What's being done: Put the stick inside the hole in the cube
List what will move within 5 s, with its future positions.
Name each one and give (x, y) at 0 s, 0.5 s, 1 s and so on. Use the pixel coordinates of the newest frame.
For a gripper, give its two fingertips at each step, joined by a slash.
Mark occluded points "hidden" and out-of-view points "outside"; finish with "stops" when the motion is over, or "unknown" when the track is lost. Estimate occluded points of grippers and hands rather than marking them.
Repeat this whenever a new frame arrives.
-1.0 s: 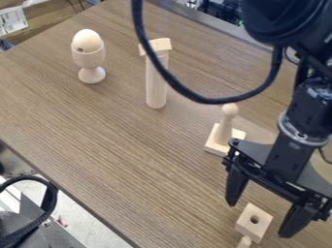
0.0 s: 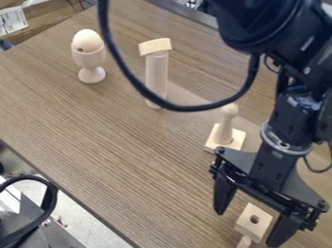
small wooden stick: (243, 246) (243, 246) (243, 246) (247, 241) (265, 217) (269, 208) (261, 208) (258, 210) (259, 209) (256, 210) (252, 212)
black robot gripper: (219, 213)/(271, 246) (213, 222)/(267, 246) (219, 239)/(272, 246) (234, 242)/(254, 244) (257, 215)/(274, 222) (263, 204)/(278, 213) (255, 203)/(270, 213) (251, 205)/(266, 214) (252, 205)/(268, 214) (249, 207)/(264, 216) (244, 210)/(259, 218)

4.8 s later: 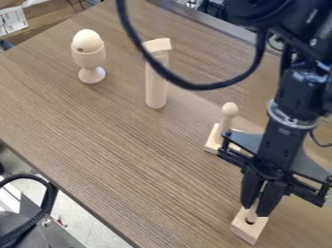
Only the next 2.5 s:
small wooden stick: (254, 210) (249, 214) (248, 214) (248, 214) (250, 214) (251, 213)
black robot gripper: (246, 208)/(261, 216) (240, 212)/(256, 222) (239, 212)/(255, 222) (240, 213)/(255, 223) (242, 212)/(257, 221) (243, 210)/(259, 218)

